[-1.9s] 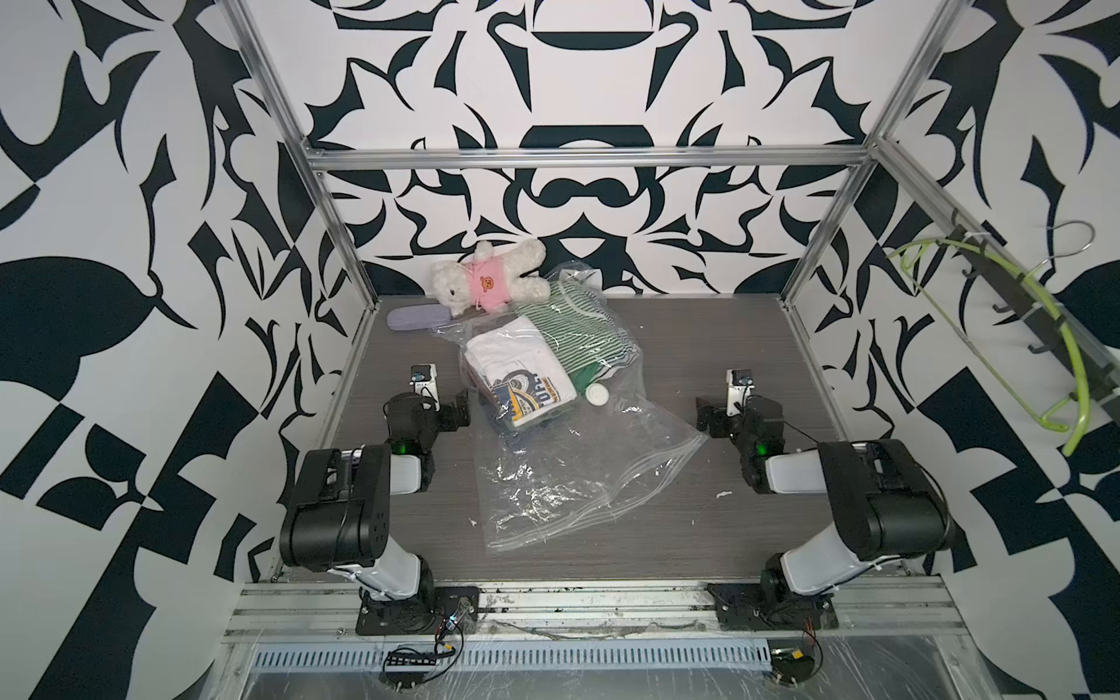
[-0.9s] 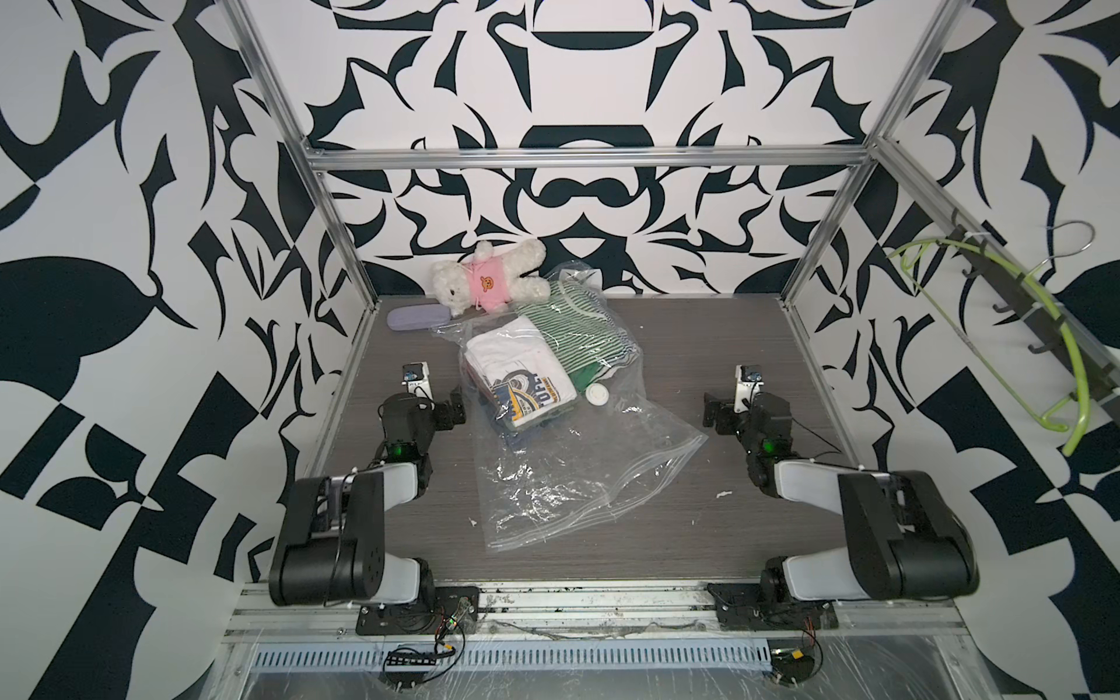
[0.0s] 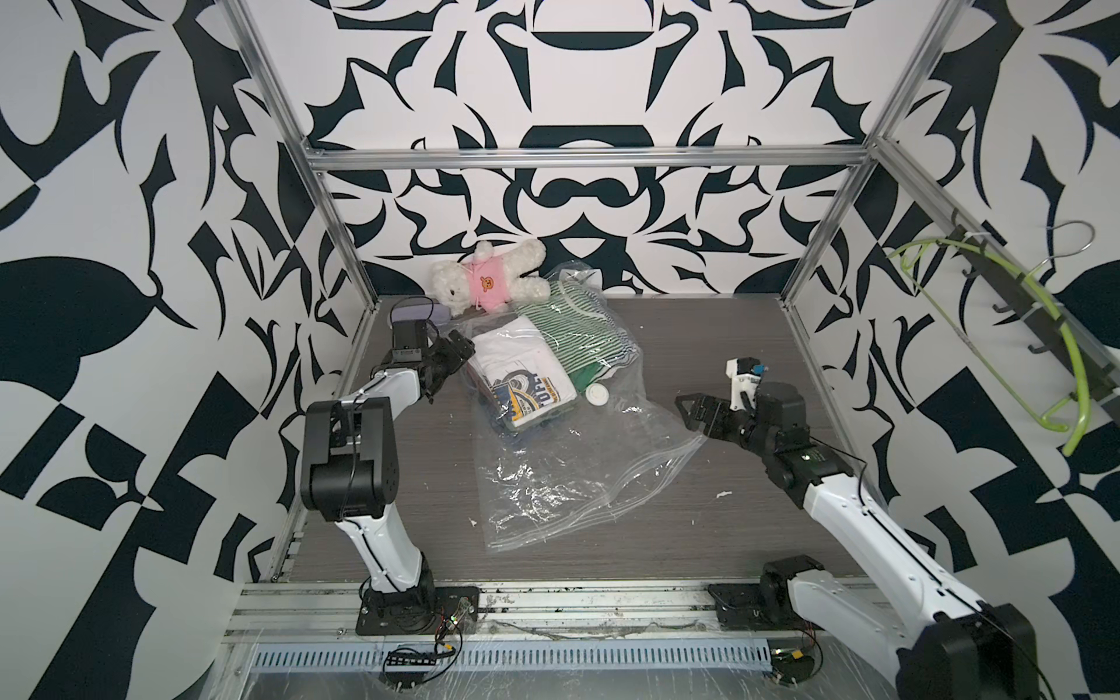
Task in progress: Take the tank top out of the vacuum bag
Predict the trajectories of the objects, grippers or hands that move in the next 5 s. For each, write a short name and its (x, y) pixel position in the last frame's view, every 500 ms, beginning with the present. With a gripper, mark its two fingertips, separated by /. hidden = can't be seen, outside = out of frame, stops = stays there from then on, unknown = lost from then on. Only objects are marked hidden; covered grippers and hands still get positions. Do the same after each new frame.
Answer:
clear plastic vacuum bag: (567, 416) (567, 416) (561, 426) (555, 428) (546, 418) (544, 416) (544, 416) (523, 416) stops
white printed tank top: (520, 371) (525, 371) (522, 395) (518, 411) (514, 414) (513, 415) (513, 415) (499, 416) stops
green striped garment: (576, 334) (574, 332) (554, 343) (532, 350) (507, 350) (502, 350) (502, 350) (488, 353) stops
white teddy bear in pink shirt: (488, 280) (488, 280) (467, 292) (442, 303) (411, 313) (404, 315) (404, 315) (392, 315) stops
lavender oblong case: (418, 317) (418, 317) (395, 322) (374, 328) (357, 333) stops
left gripper: (455, 331)/(473, 345) (465, 346)/(474, 357) (460, 385)/(467, 393) (458, 416)/(464, 423) (461, 435)/(468, 442) (470, 399)/(486, 420) (519, 383)/(528, 402) (506, 384)/(513, 400) (547, 371)/(551, 392) (617, 387)/(618, 409) (660, 403)/(658, 424)
right gripper: (684, 422)/(677, 397) (693, 453)/(686, 436) (672, 429)/(669, 420) (658, 399)/(656, 396) (654, 361)/(652, 358) (678, 376)/(672, 364) (669, 408)/(665, 398) (634, 413)/(634, 407) (656, 409)/(650, 395) (695, 420)/(690, 401) (721, 432)/(717, 411)

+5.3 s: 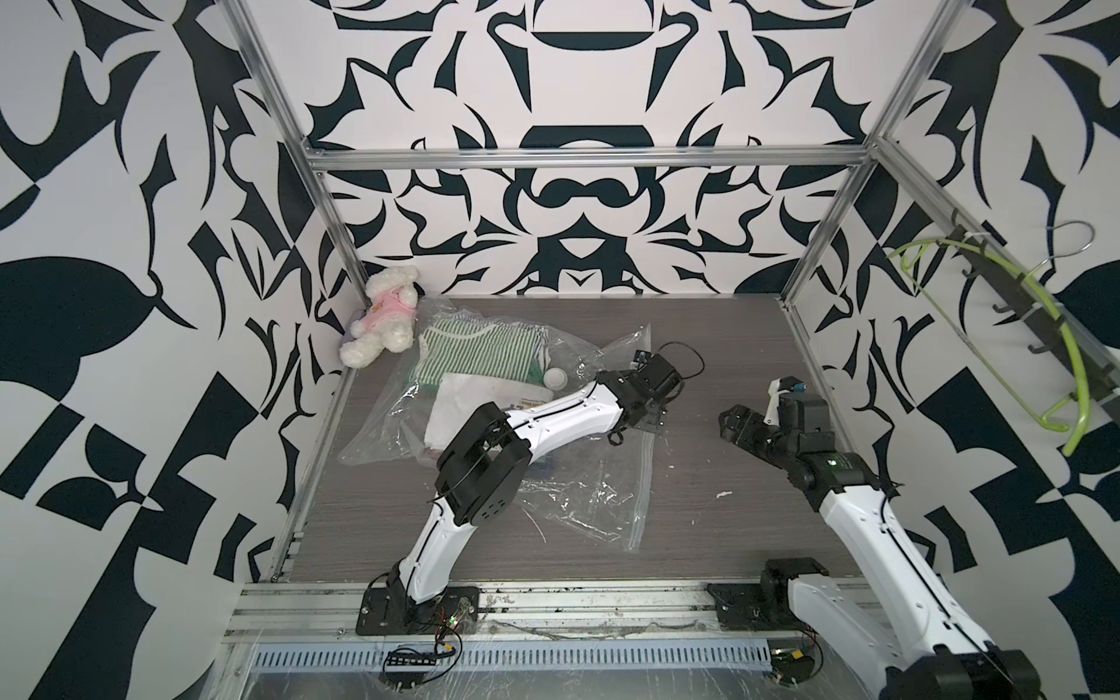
left gripper: (658, 404)/(655, 425) (651, 393)/(650, 407) (652, 395)/(650, 405) (649, 387)/(647, 402) (649, 392)/(647, 404) (649, 395)/(647, 406) (649, 391)/(647, 405) (648, 385)/(646, 400) (649, 391)/(647, 403) (649, 399)/(647, 406) (643, 392)/(641, 398)
right gripper: (723, 436)/(719, 415) (723, 436)/(719, 415) (722, 436)/(719, 415) (719, 436)/(716, 416) (718, 436)/(715, 416) (717, 436)/(713, 416) (717, 435)/(712, 416) (716, 434)/(712, 415) (716, 434)/(712, 415) (707, 433)/(699, 414) (679, 430)/(668, 412)

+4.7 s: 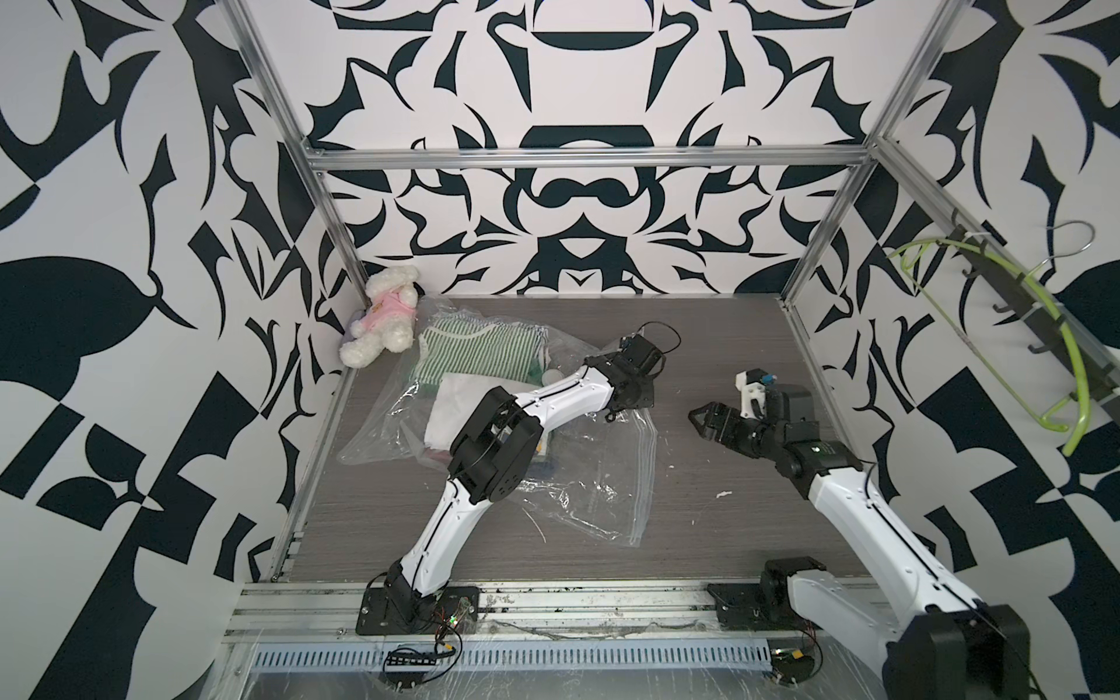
white printed tank top: (490, 415) (490, 415) (490, 415) (507, 417) stops
left gripper: (649, 401)/(647, 406) (638, 387)/(636, 392) (631, 385)/(630, 390) (611, 377)/(609, 383) (605, 368)/(603, 373) (609, 373)/(607, 378) (612, 378)/(610, 384) (612, 390)/(610, 395) (598, 405)/(596, 410) (578, 407)/(577, 412) (569, 412)/(568, 417)
right gripper: (698, 432)/(688, 413) (666, 428)/(655, 412) (652, 418)/(641, 404) (669, 412)/(664, 406) (666, 413)/(662, 408) (645, 421)/(639, 413) (625, 429)/(615, 417) (614, 436)/(600, 420) (616, 443)/(597, 419) (597, 435)/(588, 413) (585, 433)/(578, 414)

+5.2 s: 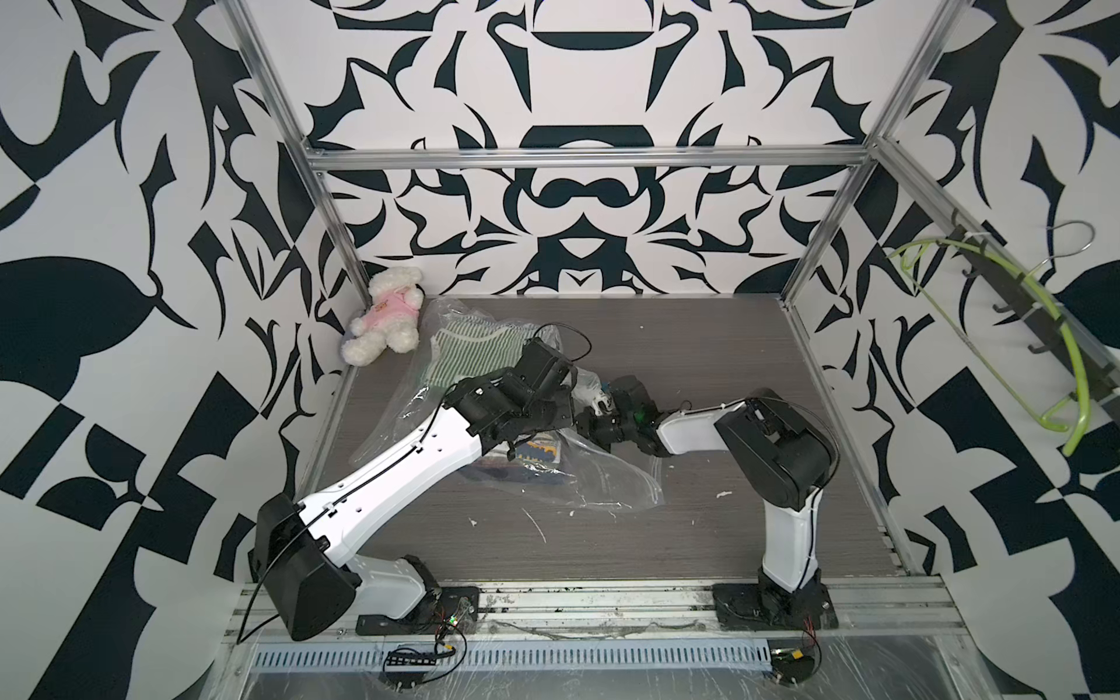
white printed tank top: (507, 425) (523, 425) (545, 425) (549, 425) (549, 427) (572, 425) stops
left gripper: (569, 415)/(567, 420) (544, 415)/(543, 420) (538, 412)/(537, 417) (549, 415)/(548, 420) (549, 420)/(548, 425) (543, 420)/(541, 425) (552, 422)/(550, 427) (562, 431)/(560, 436) stops
right gripper: (581, 434)/(574, 416) (585, 430)/(583, 425) (617, 425)/(615, 421) (614, 432)/(607, 416) (590, 432)/(588, 425) (632, 422)/(630, 416) (625, 426)/(622, 415) (630, 424)/(628, 416) (625, 426)/(618, 415) stops

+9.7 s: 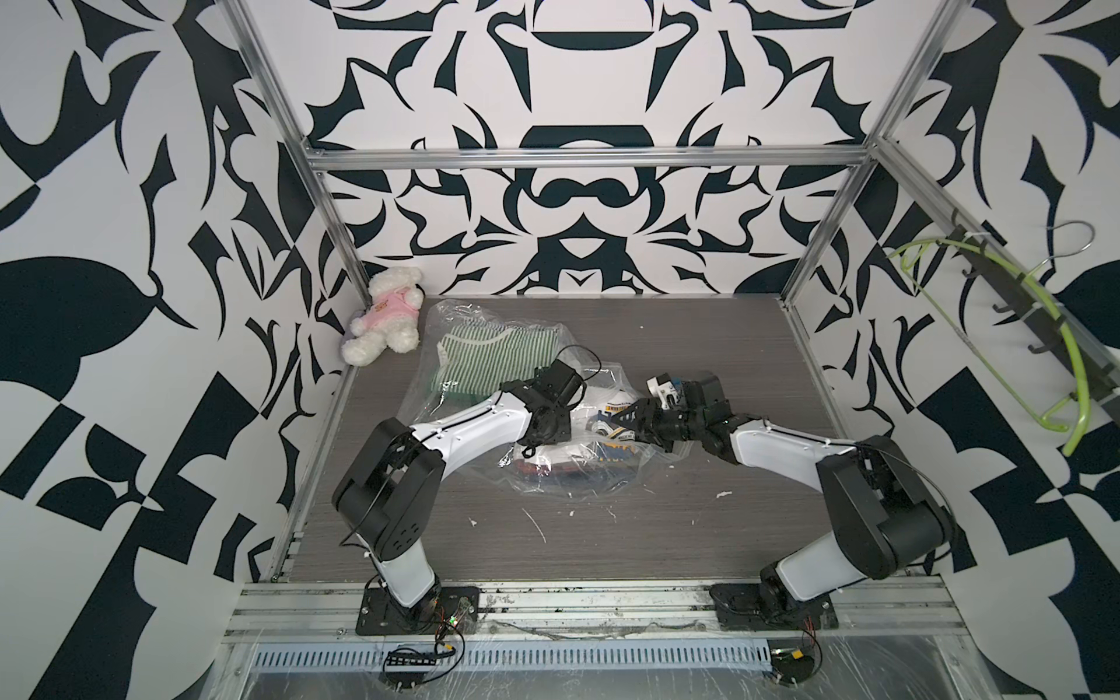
right gripper: (616, 427)/(607, 416) (623, 423)/(614, 411) (631, 418)/(621, 405) (634, 416)/(624, 402) (620, 424)/(609, 410) (613, 430)/(602, 416) (631, 430)/(620, 419) (639, 434)/(628, 424) stops

